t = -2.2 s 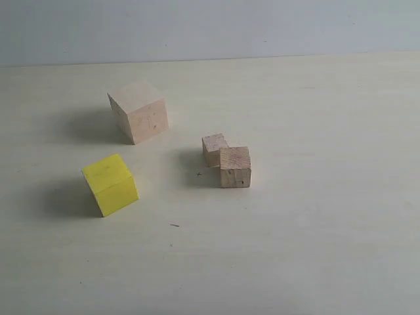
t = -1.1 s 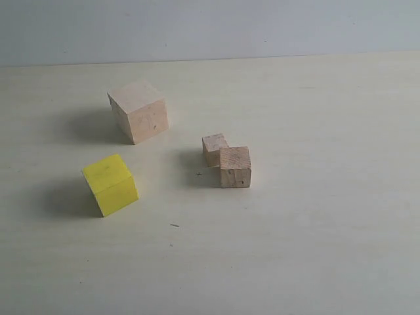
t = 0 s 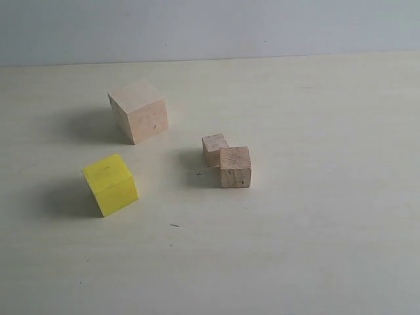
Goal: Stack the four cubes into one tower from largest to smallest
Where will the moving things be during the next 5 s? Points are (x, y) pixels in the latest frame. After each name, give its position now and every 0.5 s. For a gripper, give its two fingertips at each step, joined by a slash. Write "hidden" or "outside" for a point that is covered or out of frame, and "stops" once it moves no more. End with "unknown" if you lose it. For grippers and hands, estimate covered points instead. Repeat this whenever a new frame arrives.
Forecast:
large wooden cube: (138, 112) (138, 112) (138, 112) (138, 112) (138, 112) (138, 112) (150, 118) (170, 122) (178, 122) (178, 122) (181, 126)
robot's left gripper: outside (55, 120)/(55, 120) (68, 89)/(68, 89) (77, 68)/(103, 66) (79, 88)/(98, 75) (98, 100)/(114, 84) (108, 118)/(125, 102) (133, 129)/(152, 115) (135, 131)/(153, 118) (138, 98)/(155, 85) (155, 108)/(171, 95)
robot's right gripper: outside (389, 87)/(389, 87) (385, 60)/(385, 60) (381, 56)/(381, 56) (381, 96)/(381, 96) (381, 98)/(381, 98) (381, 98)/(381, 98) (381, 99)/(381, 99) (382, 110)/(382, 110) (385, 110)/(385, 111) (384, 102)/(384, 102)

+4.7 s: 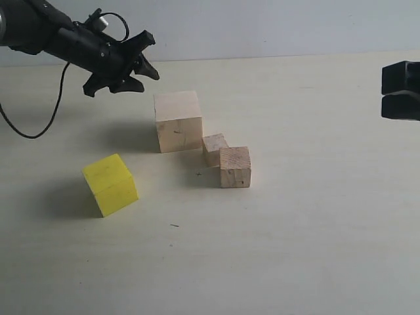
large wooden cube: (178, 122) (182, 128) (186, 135) (188, 143) (188, 149) stops
medium wooden cube: (235, 167) (239, 171) (243, 174) (249, 180) (253, 182) stops
small wooden cube: (216, 150) (219, 155) (221, 160) (224, 168) (225, 174) (225, 177) stops
robot's left gripper: (142, 89)/(158, 77) (163, 109)/(179, 98) (173, 114)/(189, 104) (177, 119)/(192, 111) (179, 123)/(193, 115) (180, 125)/(194, 118) (112, 43)/(132, 41) (86, 110)/(105, 126) (104, 122)/(122, 153) (102, 140)/(121, 171) (97, 156)/(117, 185)
robot's right gripper: (385, 109)/(385, 109) (384, 102)/(384, 102) stops

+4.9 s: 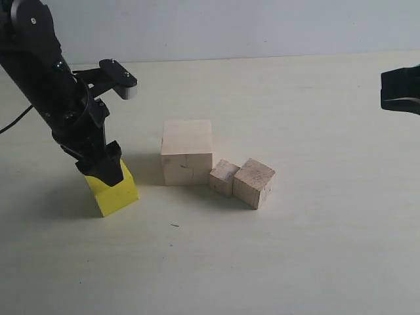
yellow cube: (110, 185) (110, 185) (110, 185) (109, 185) (113, 134) (141, 82) (160, 75) (165, 84) (177, 103) (183, 114) (185, 115)
robot's left gripper: (98, 153)/(118, 183) (86, 152)/(108, 182) (84, 159)/(110, 187) (94, 167)/(116, 196) (88, 142)/(107, 168) (133, 45)/(141, 76) (155, 69)/(176, 94) (144, 81)/(187, 79) (155, 109)/(196, 105) (165, 115)/(207, 112) (164, 115)/(206, 111)

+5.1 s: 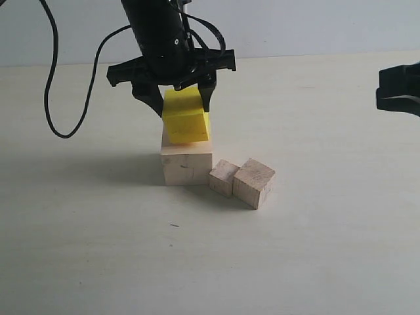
robot's left gripper: (164, 115)/(206, 111) (163, 115)/(206, 111) (164, 116)/(206, 111) (162, 121)/(204, 116) (161, 120)/(204, 116) (154, 121)/(220, 114) (184, 76)/(251, 66) (142, 2)/(143, 2) (33, 112)/(33, 112) (22, 188)/(22, 189) (29, 178)/(30, 178)
robot's right gripper: (379, 100)/(380, 100) (379, 100)/(379, 100) (379, 100)/(379, 100) (378, 100)/(379, 100) (378, 100)/(379, 100) (378, 100)/(379, 100) (377, 120)/(378, 120) (343, 111)/(344, 111) (255, 96)/(255, 96) (221, 102)/(221, 102) (214, 122)/(214, 122)

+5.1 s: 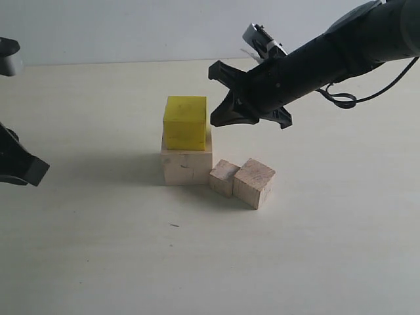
medium wooden cube: (254, 183) (254, 183) (254, 183) (254, 183) (254, 183) (254, 183) (254, 183) (254, 183) (254, 183) (254, 178) (260, 115)
robot's left gripper: (30, 177)/(30, 177) (33, 173)/(33, 173) (33, 171)/(34, 172) (33, 171)/(34, 172) (33, 171)/(34, 172) (41, 161)/(41, 161) (42, 166)/(43, 167) stops
robot's right gripper: (213, 121)/(213, 121) (211, 120)/(211, 120) (209, 120)/(210, 121) (207, 117)/(207, 117) (260, 93)/(261, 93) (275, 152)/(275, 152) (253, 168)/(272, 140) (251, 178)/(273, 150) (246, 191)/(271, 162) (250, 190)/(268, 170) (266, 136)/(289, 115)

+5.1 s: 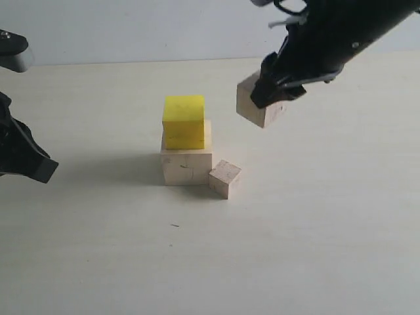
medium wooden cube: (261, 99) (202, 77) (187, 81) (176, 83) (185, 91) (187, 91) (184, 93) (184, 93) (184, 94) (183, 98) (183, 98)
robot's left gripper: (44, 164)/(45, 165) (44, 165)/(45, 165) (45, 165)/(45, 165) (51, 166)/(51, 166) (54, 167)/(54, 167) stops
robot's right gripper: (256, 105)/(282, 87) (187, 79)/(219, 68) (167, 71)/(208, 68) (156, 69)/(199, 72) (165, 89)/(206, 90) (166, 84)/(206, 86) (164, 87)/(204, 89) (164, 87)/(204, 89) (163, 87)/(205, 89) (158, 89)/(205, 94) (158, 95)/(206, 101)

